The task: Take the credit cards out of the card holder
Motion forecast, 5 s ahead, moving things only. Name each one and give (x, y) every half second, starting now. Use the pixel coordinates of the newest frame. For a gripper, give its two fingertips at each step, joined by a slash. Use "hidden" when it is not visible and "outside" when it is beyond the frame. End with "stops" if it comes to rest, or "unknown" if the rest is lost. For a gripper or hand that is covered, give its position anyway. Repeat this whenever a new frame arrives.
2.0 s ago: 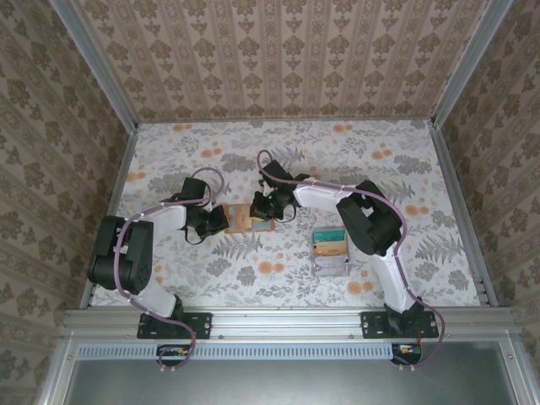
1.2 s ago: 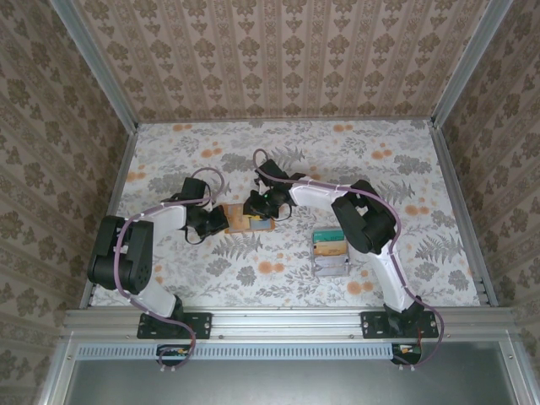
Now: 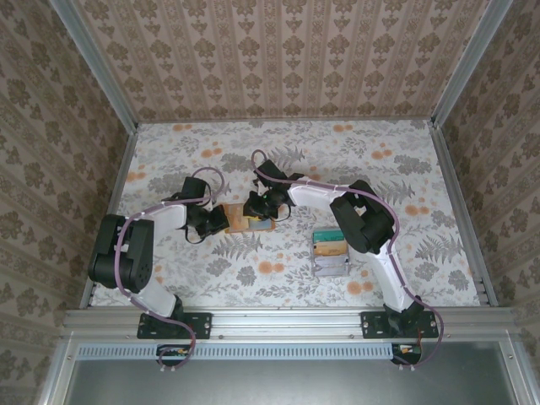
gold credit card: (240, 218) (246, 215) (253, 213) (261, 211) (275, 201) (307, 221) (326, 245) (330, 250) stops
robot's left gripper: (227, 227)/(227, 227) (227, 227)/(227, 227) (227, 227)/(227, 227) (227, 227)/(227, 227) (222, 221)/(232, 215) (216, 204)/(237, 194) (213, 200)/(235, 189) stops
robot's right gripper: (245, 216)/(249, 218) (248, 217)/(248, 217) (261, 209)/(261, 209) (265, 208)/(266, 208) (276, 198)/(277, 197) (314, 217)/(315, 217) (330, 246)/(330, 245) (333, 250)/(333, 249) (329, 243)/(329, 243) (330, 250)/(331, 244) (318, 230)/(320, 222)

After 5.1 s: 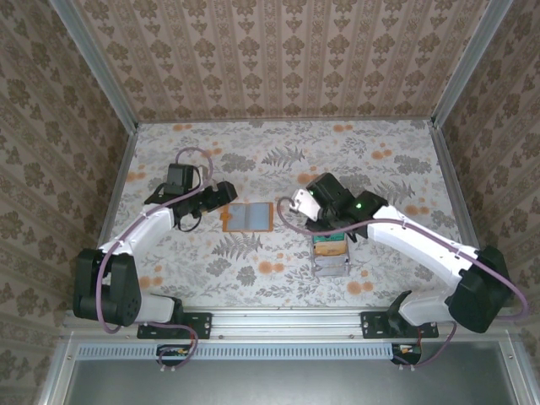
robot's left gripper: (211, 205)/(233, 194) (218, 212)/(230, 206) (224, 222)/(232, 218) (228, 225)/(235, 221) (226, 222)/(234, 218) (226, 224)/(234, 221) (233, 224)/(243, 219) (239, 223)/(250, 219) (244, 220)/(255, 216) (250, 217)/(261, 213) (232, 213)/(243, 208)
robot's right gripper: (311, 221)/(314, 215) (280, 200)/(280, 200) (272, 211)/(273, 211) (273, 216)/(274, 216) (274, 217)/(274, 217) (274, 217)/(274, 217) (273, 218)/(274, 218) (273, 218)/(274, 218) (274, 216)/(275, 216) (280, 212)/(280, 212) (278, 213)/(278, 213)

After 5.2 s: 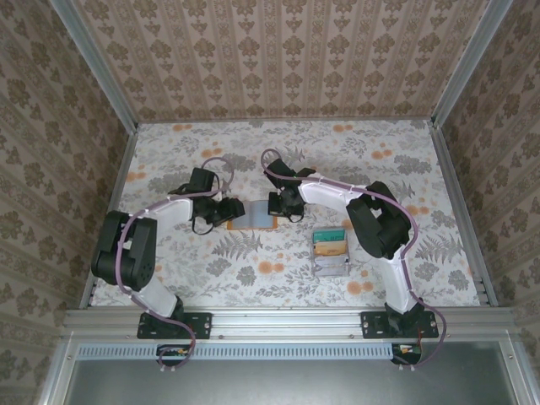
robot's left gripper: (231, 218)/(242, 213) (232, 221)/(244, 217) (241, 222)/(253, 217) (245, 221)/(259, 216) (245, 221)/(259, 217) (245, 220)/(260, 215) (254, 220)/(269, 216) (255, 212)/(269, 209) (237, 216)/(241, 215) (239, 219)/(241, 218) (240, 221)/(242, 221)
robot's right gripper: (278, 214)/(278, 214) (277, 214)/(278, 214) (277, 215)/(277, 215) (277, 215)/(277, 215) (285, 212)/(288, 212) (285, 214)/(285, 214) (284, 214)/(285, 214) (284, 212)/(287, 213) (264, 202)/(268, 203) (255, 212)/(258, 213) (255, 213)/(258, 214)

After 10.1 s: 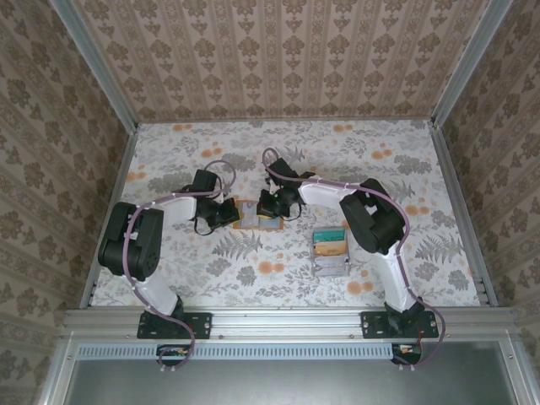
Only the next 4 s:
pale pink credit card: (250, 214) (251, 214) (250, 214) (264, 211) (283, 202) (316, 221) (331, 243) (331, 254) (330, 264)
robot's left gripper: (237, 220)/(237, 220) (238, 220)/(238, 220) (238, 220)/(238, 220) (238, 220)/(238, 220) (235, 220)/(237, 219) (223, 205)/(244, 196) (219, 200)/(240, 191) (215, 201)/(237, 192) (212, 202)/(235, 193)
robot's right gripper: (260, 214)/(260, 214) (257, 213)/(262, 214) (256, 214)/(257, 214) (269, 211)/(270, 212) (281, 201)/(281, 201) (312, 216)/(312, 215) (334, 253)/(334, 252) (335, 256)/(335, 255) (333, 260)/(333, 260)

